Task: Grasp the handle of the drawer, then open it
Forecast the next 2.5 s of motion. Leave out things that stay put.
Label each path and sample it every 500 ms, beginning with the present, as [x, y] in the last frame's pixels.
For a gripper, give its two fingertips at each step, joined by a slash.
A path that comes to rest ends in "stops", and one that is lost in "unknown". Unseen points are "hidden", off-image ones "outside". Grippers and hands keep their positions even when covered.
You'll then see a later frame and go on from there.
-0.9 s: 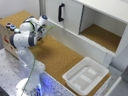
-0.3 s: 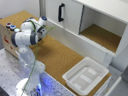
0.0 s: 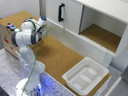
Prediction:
wooden drawer with black handle: hidden hidden hidden [30, 38] [33, 40] [36, 42]
gripper: [40, 38]/[35, 33] [39, 37]/[36, 34] [39, 37]/[38, 35] [42, 38]/[41, 37] [46, 41]/[45, 40] [49, 43]/[48, 41]

